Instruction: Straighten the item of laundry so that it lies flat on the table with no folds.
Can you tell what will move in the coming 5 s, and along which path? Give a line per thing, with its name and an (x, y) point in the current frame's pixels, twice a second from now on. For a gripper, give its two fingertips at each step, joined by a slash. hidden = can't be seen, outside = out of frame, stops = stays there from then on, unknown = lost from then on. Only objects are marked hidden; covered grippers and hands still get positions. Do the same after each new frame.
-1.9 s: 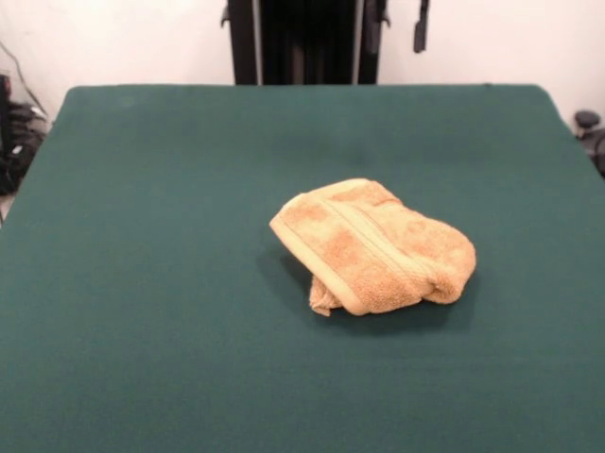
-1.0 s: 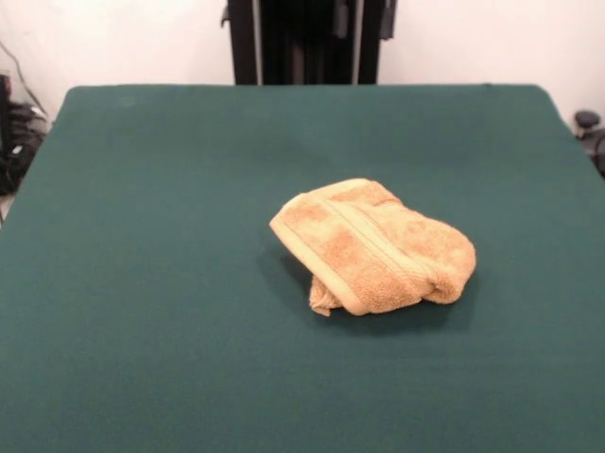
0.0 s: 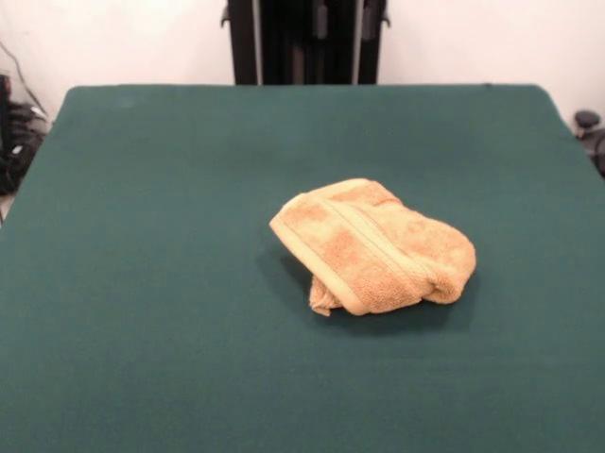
gripper: (363, 38)/(329, 36) (367, 37)/(333, 36) (374, 30)/(340, 30) (379, 20)/(348, 20) (368, 20)/(336, 20) (347, 42)/(315, 40) (330, 64)/(293, 60) (321, 87)/(281, 84) (311, 124)/(270, 120) (319, 184)/(278, 180) (372, 213)/(328, 210)

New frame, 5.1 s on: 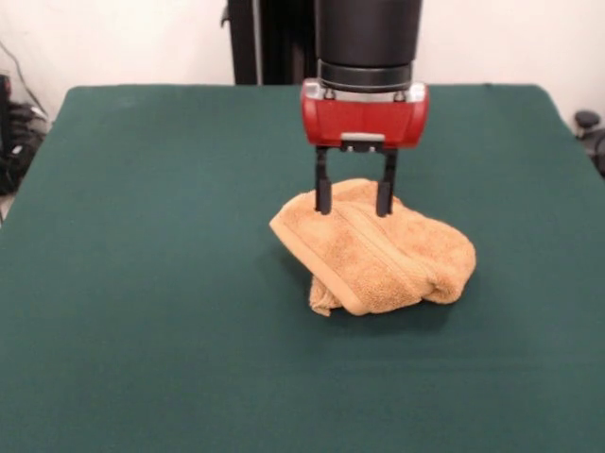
gripper: (379, 214)/(334, 212) (376, 216)/(332, 213) (368, 216)/(324, 213) (331, 215)/(287, 210) (300, 201)/(256, 195) (277, 184)/(233, 178) (279, 184)/(236, 178) (287, 193)/(245, 188) (321, 229)/(283, 226) (323, 241)/(287, 238) (315, 241)/(279, 238)

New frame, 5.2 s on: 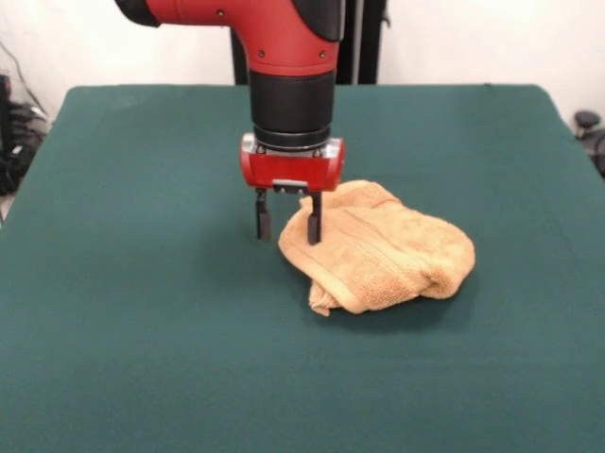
gripper: (304, 241)/(268, 237) (297, 240)/(260, 236) (293, 237)/(256, 234) (293, 237)/(256, 233) (293, 237)/(256, 233) (278, 236)/(271, 235) (274, 235)/(274, 235) (272, 235)/(272, 235) (273, 235)/(273, 235) (275, 235)/(275, 235) (268, 230)/(268, 230)

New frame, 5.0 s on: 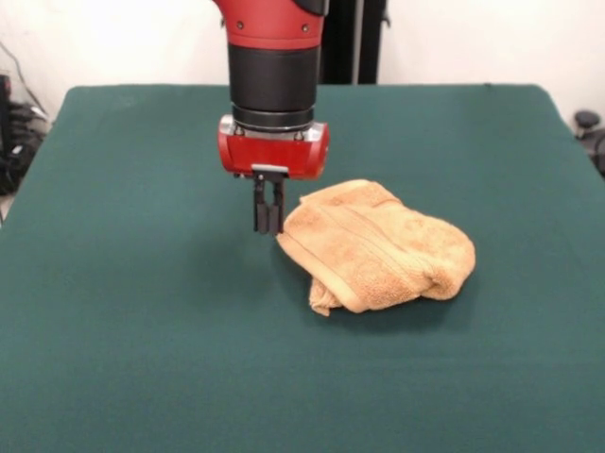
gripper: (270, 231)/(270, 231) (266, 228)/(266, 228) (267, 227)/(267, 227) (286, 229)/(247, 225) (286, 229)/(247, 225) (290, 233)/(251, 228) (302, 252)/(267, 250) (306, 261)/(270, 259) (304, 261)/(271, 259) (283, 260)/(283, 260) (283, 260)/(283, 260)

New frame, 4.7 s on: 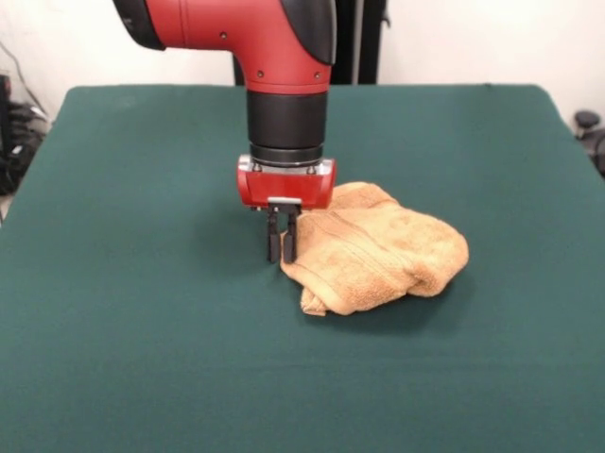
orange towel: (371, 249) (371, 249) (370, 249) (369, 247) (369, 246) (358, 239) (353, 235) (365, 235) (406, 229) (427, 228) (443, 231)
gripper: (283, 260)/(283, 260) (283, 260)/(283, 260) (282, 258)/(282, 258) (280, 246)/(280, 246) (278, 222)/(278, 222) (266, 194)/(266, 194) (267, 186)/(267, 186) (306, 175)/(306, 175) (420, 152)/(420, 152) (523, 156)/(523, 156) (575, 183)/(575, 183)

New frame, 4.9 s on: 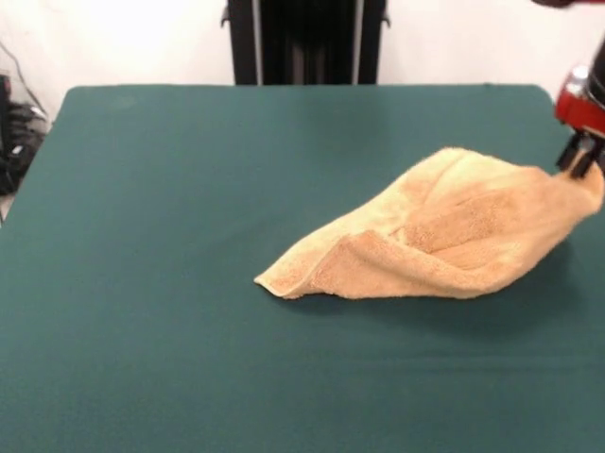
orange towel: (442, 229) (443, 240) (445, 249) (448, 252) (450, 254) (451, 256) (449, 262) stops
gripper: (568, 176)/(568, 176) (593, 214)/(593, 214) outside outside outside outside outside outside (527, 157)/(527, 157) (526, 151)/(526, 151) (443, 157)/(443, 157)

